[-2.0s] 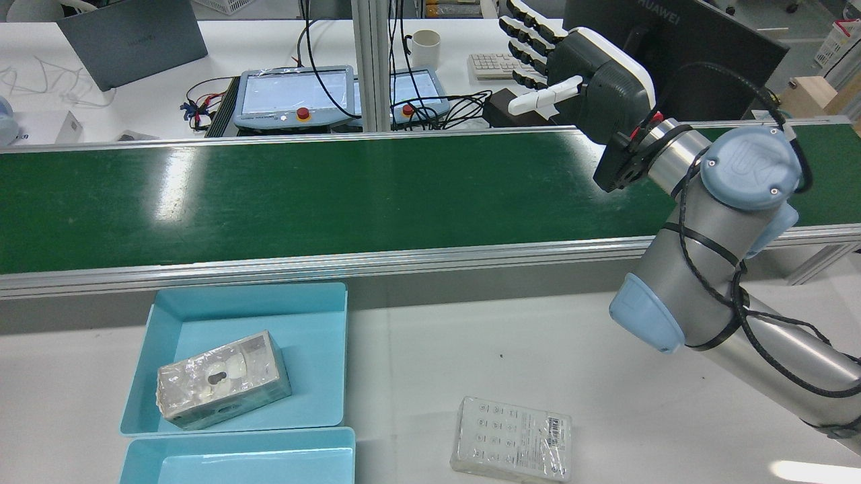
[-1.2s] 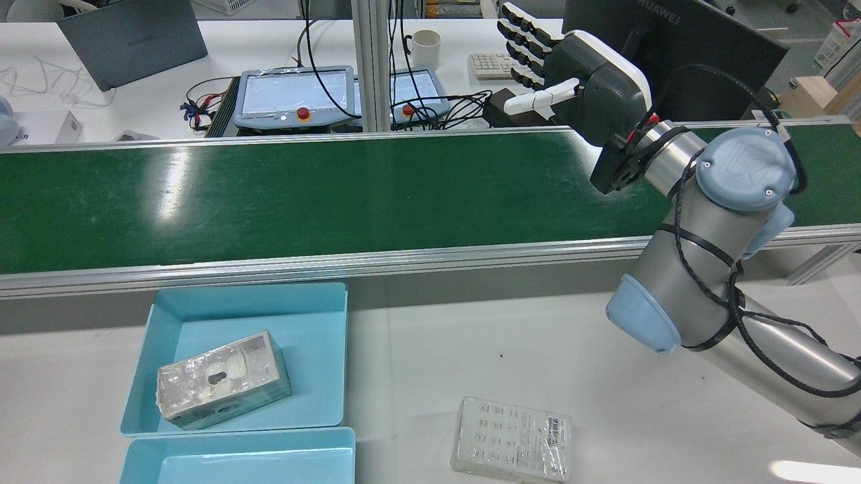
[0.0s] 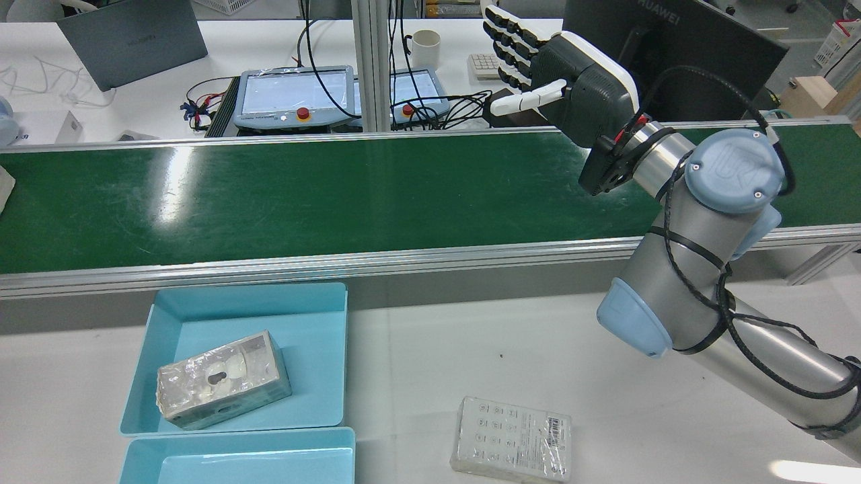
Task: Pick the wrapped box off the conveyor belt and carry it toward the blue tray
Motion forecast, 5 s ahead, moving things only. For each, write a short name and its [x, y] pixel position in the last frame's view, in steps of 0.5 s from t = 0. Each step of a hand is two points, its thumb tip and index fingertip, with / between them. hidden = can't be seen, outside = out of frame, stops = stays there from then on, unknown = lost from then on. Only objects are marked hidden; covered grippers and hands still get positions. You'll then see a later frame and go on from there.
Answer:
white plastic-wrapped box: [1, 186] [5, 180] [10, 173] [15, 165] [29, 163] [45, 161] [62, 160] [80, 158] [99, 157] [125, 157] [145, 156]
five-fingered robot hand: [492, 108]/[487, 8] [492, 108]/[487, 8] [492, 112]/[486, 16] [491, 116]/[486, 24] [490, 119]/[483, 33] [488, 121]/[480, 43] [487, 122]/[477, 50] [486, 122]/[477, 51] [487, 123]/[476, 51] [486, 127]/[473, 54] [484, 132]/[472, 56]

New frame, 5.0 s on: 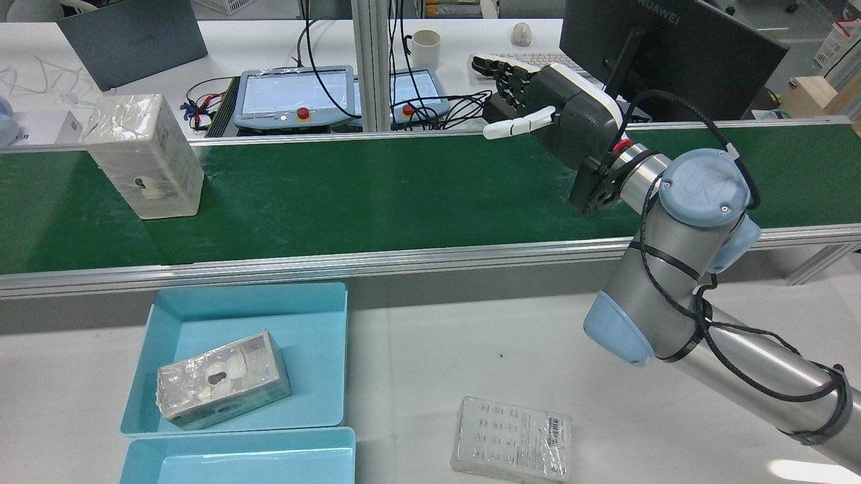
white plastic-wrapped box: [144, 156] [167, 155] [191, 154] [214, 154] [238, 153] [261, 152] [281, 151] [296, 150] [315, 149] [336, 149] [363, 148]
five-fingered robot hand: [484, 132]/[472, 56] [483, 132]/[471, 56] [481, 133]/[471, 57] [479, 135]/[470, 60] [478, 137]/[470, 62] [476, 138]/[469, 65] [473, 138]/[466, 65] [470, 138]/[463, 65] [466, 141]/[459, 70] [463, 147]/[457, 77] [462, 151]/[453, 83]

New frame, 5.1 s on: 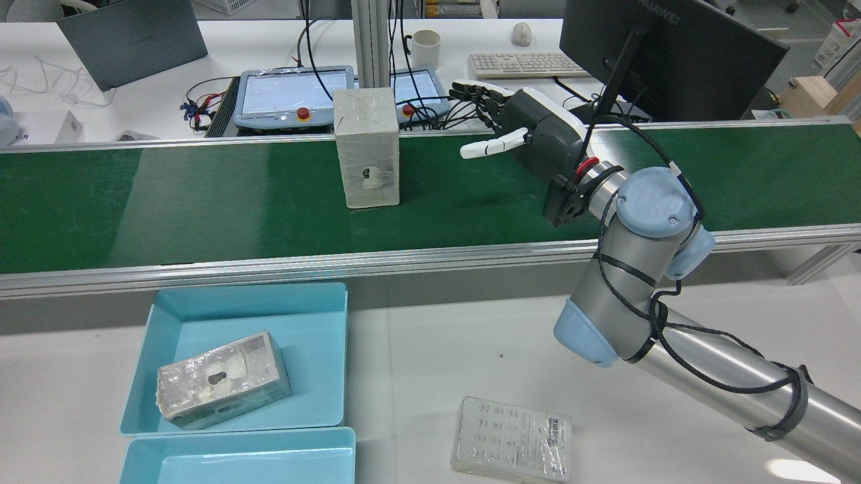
white plastic-wrapped box: [367, 148] [396, 147] [417, 146] [436, 145] [450, 147] [455, 151] [430, 164] [322, 270] [302, 297] [282, 325] [262, 341]
five-fingered robot hand: [461, 152]/[452, 83] [455, 151]/[445, 82] [449, 157]/[440, 87] [445, 161]/[440, 93] [447, 158]/[446, 97] [452, 146]/[450, 98] [433, 145]/[429, 96] [318, 249]/[313, 185] [296, 284]/[296, 213] [275, 319]/[280, 241] [252, 347]/[266, 247]

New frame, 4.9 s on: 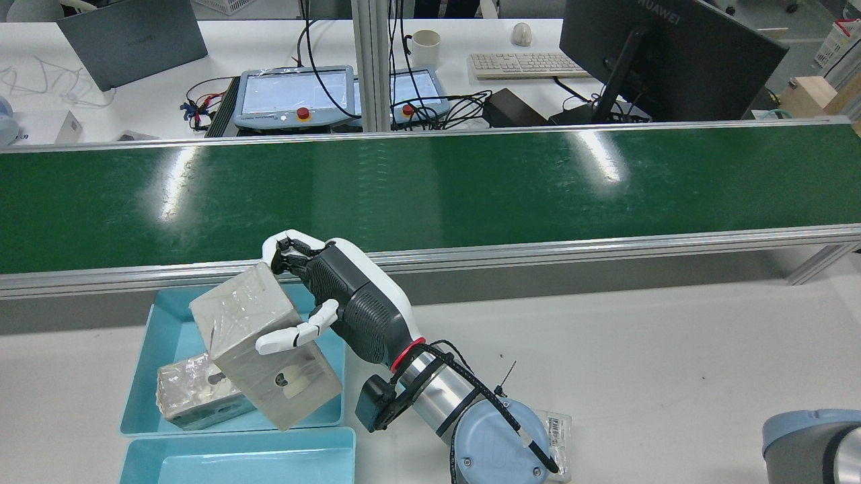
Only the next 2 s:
white plastic-wrapped box: [266, 346] [251, 327] [261, 323] [310, 323] [320, 323]
five-fingered robot hand: [258, 346]/[268, 262] [232, 352]/[261, 201] [259, 344]/[278, 172] [402, 207]/[410, 41] [494, 133]/[504, 2]

